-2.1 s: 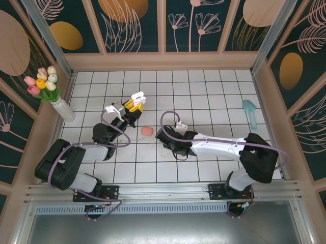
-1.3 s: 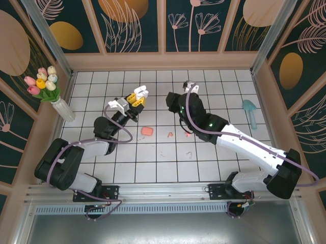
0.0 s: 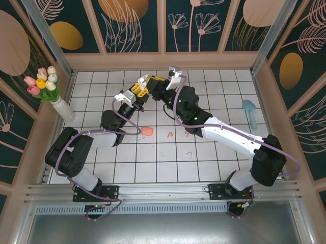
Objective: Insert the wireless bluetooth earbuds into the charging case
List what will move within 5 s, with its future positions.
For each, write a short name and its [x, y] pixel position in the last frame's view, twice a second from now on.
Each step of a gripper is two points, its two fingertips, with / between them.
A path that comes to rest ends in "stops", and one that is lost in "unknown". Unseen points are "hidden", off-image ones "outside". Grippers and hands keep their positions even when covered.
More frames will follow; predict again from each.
robot's right gripper: [149, 77]/[153, 77] [147, 79]/[150, 79] [145, 79]/[148, 78] [145, 79]/[148, 79] [146, 81]/[149, 81] [145, 82]/[148, 81] [144, 81]/[146, 81] [144, 82]/[148, 82] [144, 83]/[149, 83] [146, 86]/[153, 86] [150, 82]/[161, 83]

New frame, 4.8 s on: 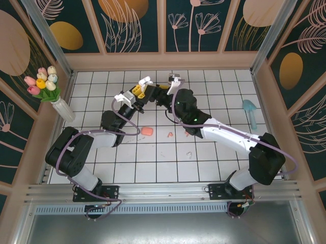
white charging case: [146, 83] [148, 87] [149, 98] [148, 98] [147, 99] stops
white earbud: [144, 86] [146, 90] [147, 100] [145, 100] [144, 101] stops
robot's left gripper: [145, 86]/[148, 88] [147, 90]/[150, 93] [149, 100]/[151, 103] [146, 101]/[149, 105] stops
robot's right gripper: [147, 85]/[157, 86] [154, 85]/[164, 86] [187, 100]/[196, 107] [192, 125]/[202, 131] [184, 144]/[195, 149] [181, 153]/[193, 154] [178, 154]/[189, 155] [182, 150]/[193, 153] [181, 151]/[191, 154] [183, 152]/[191, 154] [184, 152]/[190, 154]

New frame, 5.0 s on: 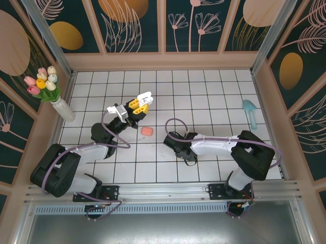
white charging case: [145, 99] [145, 99] [145, 98] [147, 95] [148, 92] [149, 90] [150, 88] stops
white earbud: [143, 101] [143, 101] [143, 100] [145, 98] [146, 95] [147, 93] [148, 91] stops
robot's left gripper: [144, 101]/[147, 104] [144, 101]/[147, 105] [144, 100]/[147, 103] [145, 97]/[148, 101] [148, 94]/[151, 97] [150, 91]/[152, 95] stops
robot's right gripper: [184, 152]/[190, 154] [184, 151]/[189, 152] [179, 136]/[184, 136] [179, 101]/[185, 100] [166, 72]/[171, 70] [157, 75]/[163, 73] [156, 77]/[161, 75] [155, 79]/[160, 78] [154, 81]/[159, 80] stops

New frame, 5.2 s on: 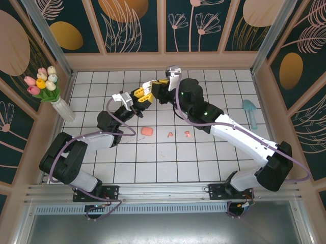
white charging case: [150, 87] [150, 87] [150, 87] [150, 87] [150, 87] [150, 87] [150, 87] [150, 88] [149, 91] [147, 95] [145, 101]
white earbud: [147, 90] [147, 90] [147, 90] [147, 90] [147, 90] [147, 90] [148, 90] [147, 91] [147, 94] [145, 97] [143, 103]
robot's left gripper: [149, 89]/[152, 93] [150, 90]/[152, 93] [150, 90]/[152, 93] [150, 90]/[152, 93] [150, 89]/[152, 93] [150, 90]/[152, 93] [150, 90]/[152, 93] [150, 89]/[152, 93] [149, 90]/[152, 94] [146, 96]/[149, 99] [144, 103]/[147, 106]
robot's right gripper: [152, 84]/[157, 82] [152, 84]/[157, 83] [152, 85]/[158, 82] [152, 84]/[159, 82] [152, 84]/[161, 82] [152, 84]/[161, 81] [153, 83]/[161, 81] [154, 83]/[163, 81] [171, 88]/[181, 88] [176, 108]/[185, 111] [170, 120]/[178, 123]

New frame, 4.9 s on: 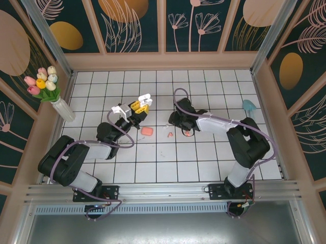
robot's right gripper: [173, 120]/[180, 123] [164, 122]/[171, 125] [165, 124]/[171, 126] [166, 123]/[170, 123] [167, 113]/[174, 113] [165, 123]/[172, 124] [165, 125]/[170, 126] [166, 121]/[170, 121] [168, 117]/[172, 115] [168, 111]/[176, 112] [167, 111]/[175, 115]

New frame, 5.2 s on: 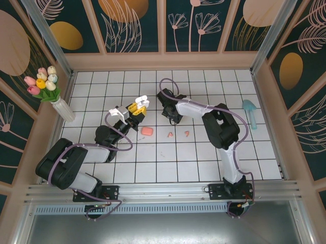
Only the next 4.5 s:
robot's right gripper: [169, 114]/[177, 118] [167, 113]/[175, 117] [168, 115]/[173, 117] [166, 116]/[170, 115] [163, 117]/[171, 115] [166, 114]/[174, 117] [165, 114]/[174, 117] [167, 115]/[173, 117] [165, 117]/[169, 117] [167, 117]/[171, 115]

